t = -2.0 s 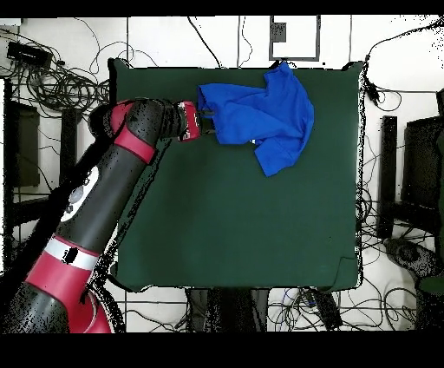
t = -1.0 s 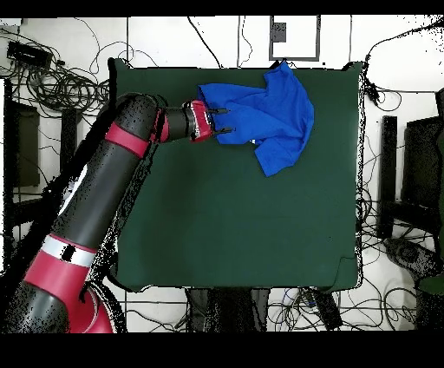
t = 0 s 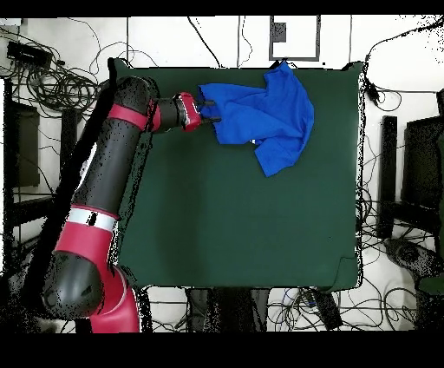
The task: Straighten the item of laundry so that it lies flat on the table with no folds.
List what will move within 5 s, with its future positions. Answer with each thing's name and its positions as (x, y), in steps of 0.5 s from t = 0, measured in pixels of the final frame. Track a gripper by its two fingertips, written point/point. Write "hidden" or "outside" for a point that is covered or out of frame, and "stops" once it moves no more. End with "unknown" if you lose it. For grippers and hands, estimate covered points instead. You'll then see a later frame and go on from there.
gripper: (214, 103)/(219, 115) (207, 107)/(212, 118) (198, 108)/(203, 119) (194, 104)/(199, 115) (196, 100)/(201, 112) (196, 100)/(200, 111) (197, 105)/(200, 116) (197, 103)/(200, 115) stops

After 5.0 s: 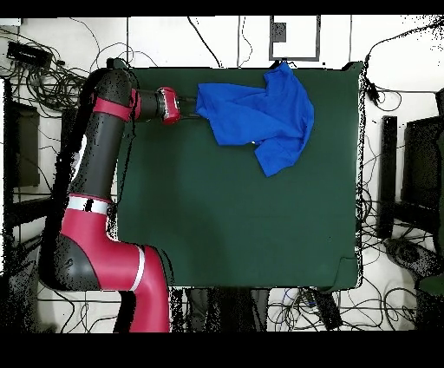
gripper: (195, 101)/(197, 113) (195, 101)/(197, 113) (194, 100)/(197, 112) (195, 99)/(198, 111) (198, 98)/(201, 110) (208, 97)/(210, 109) (209, 97)/(212, 109) (209, 97)/(212, 109) (209, 96)/(212, 108) (217, 95)/(220, 107) (229, 86)/(231, 99)

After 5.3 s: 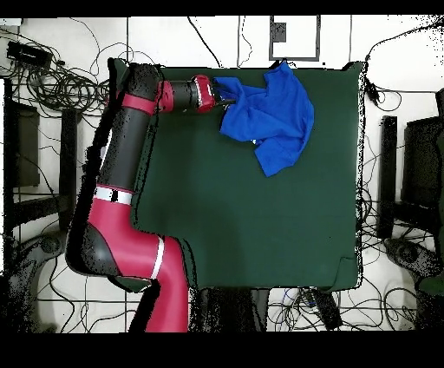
gripper: (230, 85)/(233, 97) (221, 95)/(223, 108) (217, 109)/(218, 121) (218, 113)/(219, 125) (218, 116)/(219, 127) (211, 127)/(211, 138) (208, 133)/(206, 145) (206, 134)/(205, 146) (199, 134)/(198, 146) (194, 128)/(193, 140) (195, 115)/(195, 128)

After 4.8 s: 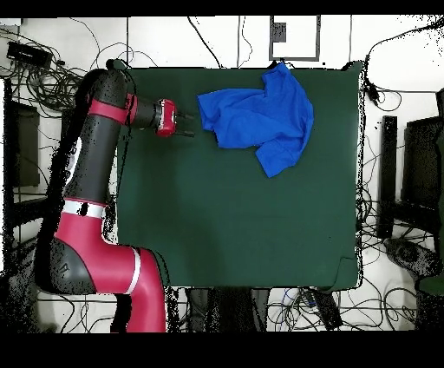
blue t-shirt: (264, 122) (264, 121) (265, 121) (267, 120) (269, 119) (272, 119) (273, 119) (273, 119) (274, 120) (275, 121) (279, 120)
gripper: (194, 118)/(194, 130) (201, 110)/(202, 123) (207, 106)/(209, 118) (214, 99)/(218, 110) (224, 94)/(228, 105) (234, 93)/(238, 104) (235, 95)/(239, 106) (239, 92)/(242, 103) (244, 93)/(247, 104) (249, 101)/(252, 111) (259, 102)/(261, 114)

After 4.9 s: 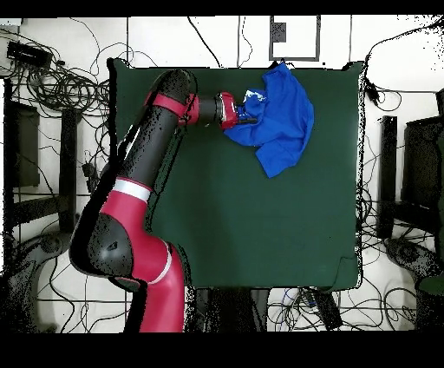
blue t-shirt: (276, 122) (287, 117) (287, 115) (283, 115) (283, 115) (284, 117) (284, 120) (280, 123) (272, 125) (268, 126) (268, 126)
gripper: (254, 105)/(256, 117) (273, 89)/(276, 101) (269, 68)/(276, 77) (253, 65)/(260, 74) (250, 63)/(258, 72) (258, 80)/(263, 91) (257, 107)/(260, 116) (249, 115)/(253, 122) (217, 136)/(220, 143) (185, 149)/(189, 156) (179, 144)/(184, 151)

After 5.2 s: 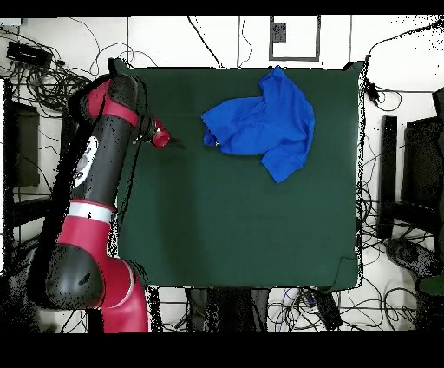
gripper: (179, 138)/(184, 145) (184, 124)/(190, 130) (188, 120)/(194, 126) (189, 120)/(196, 127) (190, 118)/(197, 125) (190, 116)/(199, 125) (191, 114)/(200, 124) (191, 115)/(200, 125) (192, 116)/(201, 125) (197, 122)/(207, 131) (209, 124)/(219, 133)

